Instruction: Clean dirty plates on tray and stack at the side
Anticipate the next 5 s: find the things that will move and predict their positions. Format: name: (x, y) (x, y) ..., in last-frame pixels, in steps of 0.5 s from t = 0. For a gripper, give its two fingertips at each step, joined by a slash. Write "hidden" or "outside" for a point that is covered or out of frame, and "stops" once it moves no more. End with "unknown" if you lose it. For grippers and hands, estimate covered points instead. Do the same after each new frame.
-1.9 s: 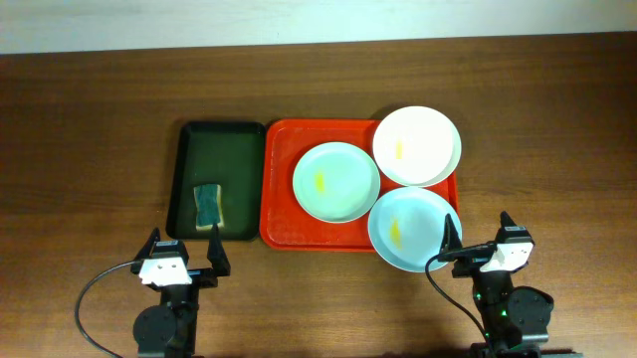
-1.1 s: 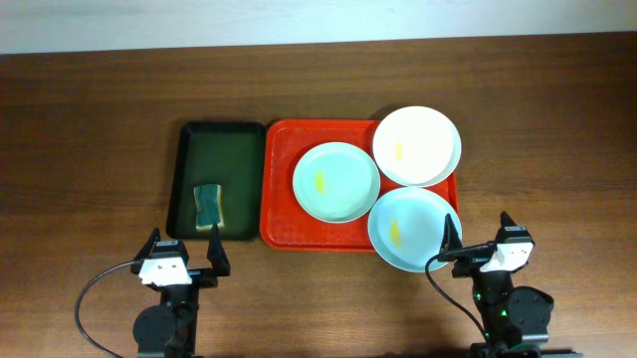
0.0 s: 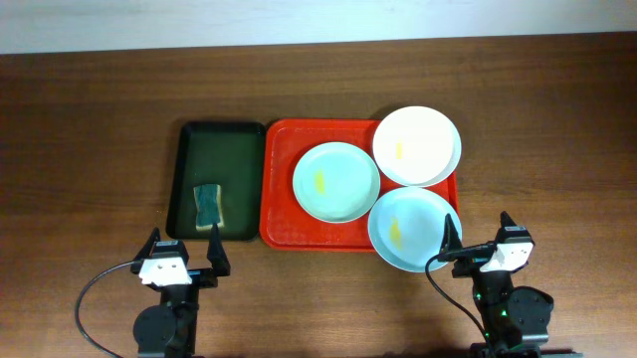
robot's left gripper: (158, 231)/(212, 226) (158, 231)/(212, 226) (176, 226)/(230, 230) (187, 225)/(239, 234) (184, 230)/(242, 250) (141, 191)/(212, 205) (223, 196)/(223, 196) (232, 191)/(248, 191) (224, 189)/(248, 188) (219, 189)/(245, 188) (217, 189)/(246, 188)
robot's right gripper: (449, 215)/(501, 212) (449, 215)/(501, 212) (448, 215)/(500, 212) (434, 221)/(483, 213) (441, 221)/(494, 210) (440, 169)/(493, 173) (385, 195)/(414, 198) (366, 179)/(389, 180) (375, 178)/(381, 179) (380, 183)/(380, 183) (366, 185)/(371, 185)

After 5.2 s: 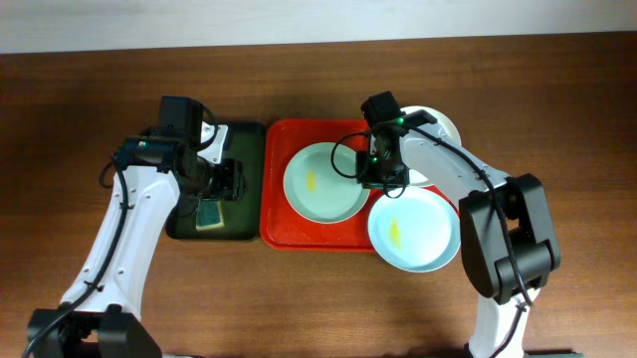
green and yellow sponge: (208, 207) (208, 207) (208, 207) (208, 207) (208, 207) (208, 207) (208, 207) (208, 207) (208, 207) (210, 198) (216, 155)
robot's left gripper: (217, 189)/(246, 188) (218, 189)/(245, 188) (204, 192)/(223, 189) (201, 202)/(220, 199) (199, 207)/(217, 202) (201, 211)/(216, 207) (204, 211)/(214, 209) (198, 206)/(216, 202) (202, 207)/(214, 204) (213, 206)/(213, 206) (217, 152)/(217, 152)

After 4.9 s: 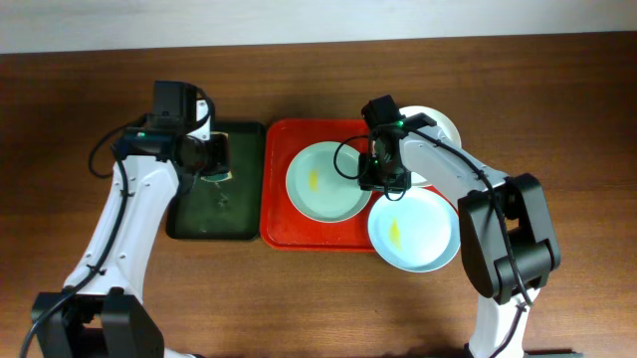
pale green plate: (329, 182) (325, 181) (317, 180) (317, 178) (320, 176) (323, 173) (322, 187) (315, 190) stops
green and yellow sponge: (216, 157) (218, 148) (219, 142) (219, 143) (220, 143) (220, 144) (225, 145) (233, 151) (248, 164) (281, 178) (294, 184)
robot's left gripper: (214, 158)/(214, 158) (217, 139)/(217, 139) (218, 142)/(218, 142) (218, 144)/(218, 144) (218, 145)/(218, 145) (218, 145)/(218, 145) (222, 145)/(222, 145) (232, 155)/(232, 155) (253, 159)/(253, 159) (298, 174)/(298, 174) (301, 184)/(301, 184)
robot's right gripper: (366, 187)/(381, 188) (372, 185)/(373, 185) (357, 183)/(357, 183) (359, 184)/(366, 186) (362, 179)/(368, 180) (365, 181)/(366, 181) (366, 191)/(366, 191) (357, 188)/(357, 188) stops

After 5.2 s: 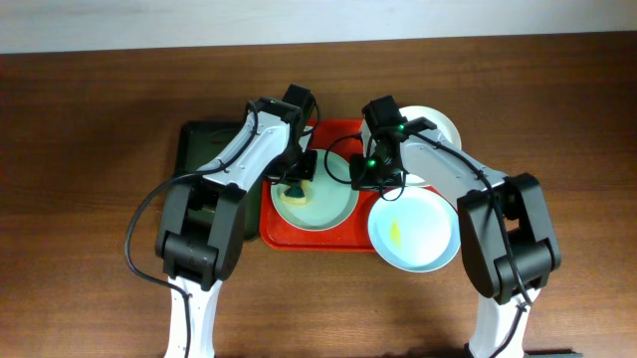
green and yellow sponge: (295, 184) (310, 178) (317, 174) (302, 183) (309, 186) (304, 182) (329, 195) (283, 175) (231, 178) (221, 192) (221, 192)
robot's left gripper: (302, 184)/(302, 184) (301, 183)/(301, 183) (317, 170)/(317, 170) (296, 184)/(296, 184) (318, 190)/(318, 190) (298, 184)/(298, 184) (332, 194)/(332, 194) (298, 156)/(298, 156) (225, 189)/(225, 189) (150, 152)/(192, 134) (128, 156)/(175, 130)

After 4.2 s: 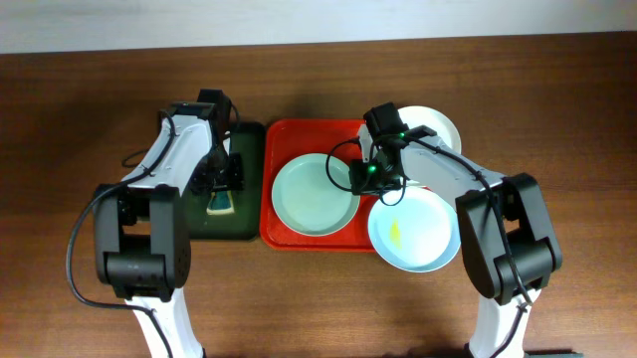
pale green plate: (316, 194) (319, 193) (322, 191) (312, 184) (250, 153) (228, 115) (212, 75) (201, 65) (201, 73) (225, 101) (279, 121)
robot's left gripper: (212, 194)/(237, 191) (127, 156)/(174, 130) stops
robot's right gripper: (356, 190)/(357, 190) (351, 191)/(358, 191) (357, 196)/(357, 196) (366, 182)/(366, 182) (299, 143)/(299, 143) (282, 117)/(282, 117) (257, 73)/(257, 73) (235, 61)/(235, 61) (235, 62)/(235, 61) (285, 92)/(285, 92) (327, 113)/(327, 113)

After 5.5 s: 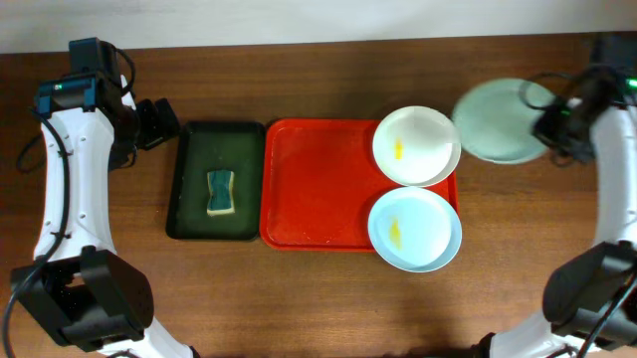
pale green plate: (506, 121) (517, 179) (509, 178) (503, 177) stops
light blue plate: (415, 229) (415, 229) (415, 229) (415, 229) (415, 229) (411, 229) (405, 229) (399, 230) (329, 195) (338, 186) (338, 186)
robot's right gripper: (553, 143)/(553, 143) (554, 208)/(554, 208) (525, 194)/(551, 219) (452, 231)/(481, 243) (450, 243)/(463, 248) (453, 246)/(459, 247) (454, 243)/(460, 245) (443, 241)/(443, 241) (366, 216)/(367, 216) (361, 202)/(385, 217) (377, 177)/(389, 177)

